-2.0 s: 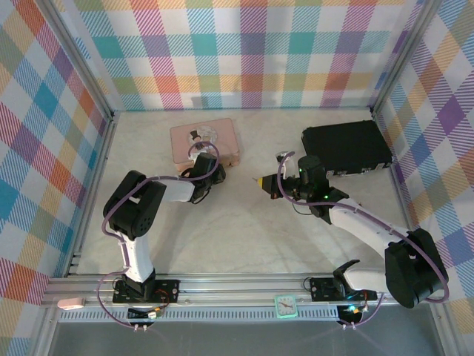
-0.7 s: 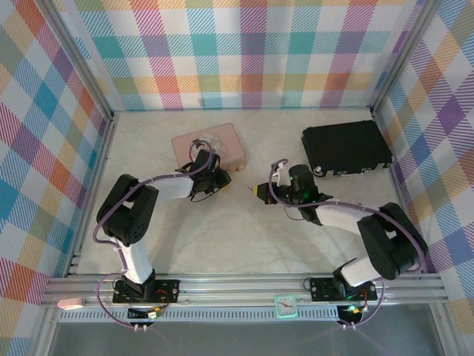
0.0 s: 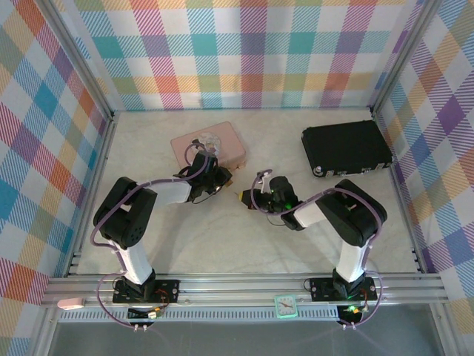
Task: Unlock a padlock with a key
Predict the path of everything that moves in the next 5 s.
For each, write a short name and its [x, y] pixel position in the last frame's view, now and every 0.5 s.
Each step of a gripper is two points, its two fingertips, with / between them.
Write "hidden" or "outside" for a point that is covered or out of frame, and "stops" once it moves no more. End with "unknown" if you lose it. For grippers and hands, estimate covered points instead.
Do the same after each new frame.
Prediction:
pink case with cartoon print: [208, 150] [208, 150] [208, 150] [208, 150] [208, 150] [199, 155] [195, 157] [201, 159] [205, 158] [206, 155] [206, 152]
small brass padlock: [227, 182] [229, 181] [229, 181] [230, 181] [229, 182] hidden hidden hidden hidden hidden [236, 179]
small metal key: [238, 194] [234, 188] [234, 187] [237, 187] [242, 187] [248, 187] [250, 189] [250, 188] [248, 186] [245, 185] [243, 184]
robot's left gripper: [229, 179]/[232, 176] [230, 178]/[233, 175] [230, 178]/[233, 175] [232, 177]/[233, 176] [231, 178]/[232, 177] [224, 181]/[226, 180] [224, 182]/[227, 180] [229, 185]/[232, 184] [236, 181]/[238, 179] [239, 173]/[241, 172] [239, 173]/[241, 172]
robot's right gripper: [241, 193]/[241, 193] [237, 188]/[237, 188] [238, 186]/[238, 186] [237, 186]/[237, 186] [245, 186]/[245, 186] [252, 187]/[252, 187] [254, 188]/[254, 188] [255, 188]/[255, 188] [251, 185]/[251, 185] [248, 188]/[248, 188] [246, 184]/[246, 184]

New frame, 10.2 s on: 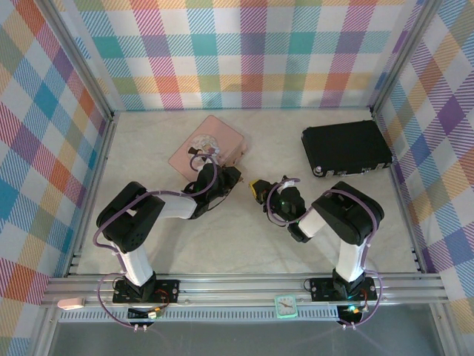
small brass padlock: [239, 179] [239, 179] [239, 181] [239, 182] hidden hidden hidden hidden hidden [227, 189] [227, 189]
small metal key: [249, 185] [246, 184] [247, 186] [249, 189] [252, 192] [253, 189] [251, 182] [250, 177] [253, 178] [260, 174] [254, 171]
robot's left gripper: [240, 173]/[242, 171] [241, 173]/[242, 171] [241, 173]/[242, 171] [239, 180]/[241, 179] [235, 183]/[237, 183] [219, 175]/[231, 172] [238, 179]/[245, 171] [249, 173]/[252, 168] [250, 168]/[250, 168] [248, 159]/[248, 159] [255, 156]/[256, 156]
robot's right gripper: [253, 181]/[253, 181] [251, 180]/[251, 180] [252, 182]/[252, 182] [256, 186]/[256, 186] [258, 190]/[258, 190] [258, 185]/[258, 185] [257, 173]/[257, 173] [256, 173]/[256, 173] [256, 172]/[257, 173] [260, 169]/[264, 171] [254, 171]/[257, 170]

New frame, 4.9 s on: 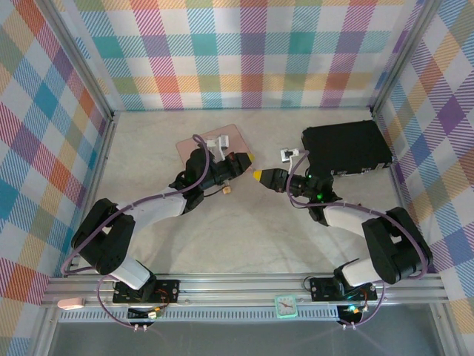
small metal key: [254, 171] [254, 169] [252, 168] [250, 172] [252, 180] [253, 181] [253, 179] [254, 178] [257, 177] stops
robot's left gripper: [254, 156]/[255, 156] [256, 155]/[256, 155] [255, 156]/[256, 156] [244, 161]/[252, 157] [218, 180]/[231, 175] [241, 179]/[249, 172] [252, 169]/[254, 167] [254, 164]/[255, 164] [261, 158]/[261, 158] [261, 157]/[261, 157] [256, 159]/[260, 157]

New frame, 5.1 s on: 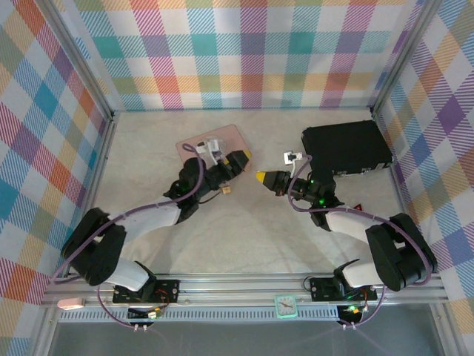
pink case with cartoon print: [215, 153] [215, 153] [215, 153] [213, 152] [210, 152] [203, 150] [206, 144] [207, 143] stops
small brass padlock: [227, 189] hidden hidden hidden hidden [230, 180] [233, 174] stops
small metal key: [257, 174] [258, 179] [259, 183] [260, 182] [258, 183] [250, 187] [242, 179] stops
robot's left gripper: [241, 158]/[249, 153] [213, 188]/[228, 182] [220, 188]/[233, 185] [227, 182]/[232, 180] [230, 183]/[231, 183] [231, 173]/[232, 172] [235, 168]/[236, 167] stops
robot's right gripper: [259, 172]/[259, 172] [260, 181]/[260, 181] [261, 183]/[261, 183] [261, 182]/[261, 182] [260, 183]/[260, 183] [250, 190]/[250, 190] [243, 182]/[243, 182] stops

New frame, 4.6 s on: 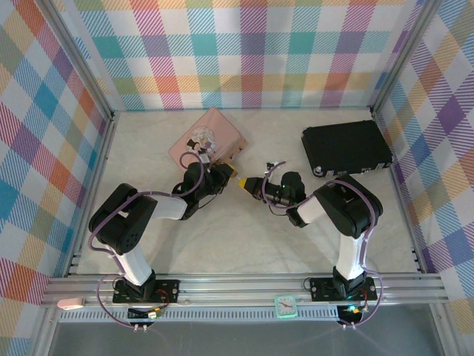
pink case with cartoon print: [208, 143] [211, 143] [212, 144] [215, 143] [218, 142] [218, 141] [216, 140] stops
small metal key: [240, 179] [239, 178] [238, 177] [241, 176] [244, 175] [245, 174] [244, 173] [247, 172] [247, 175] stops
robot's right gripper: [240, 181]/[240, 181] [239, 180]/[239, 180] [238, 179]/[238, 179] [238, 177]/[238, 177] [244, 174]/[244, 174] [244, 172]/[244, 172] [244, 170]/[244, 170] [250, 165]/[251, 168] [253, 167]/[255, 172] [247, 170]/[248, 173] [249, 172]/[250, 176]

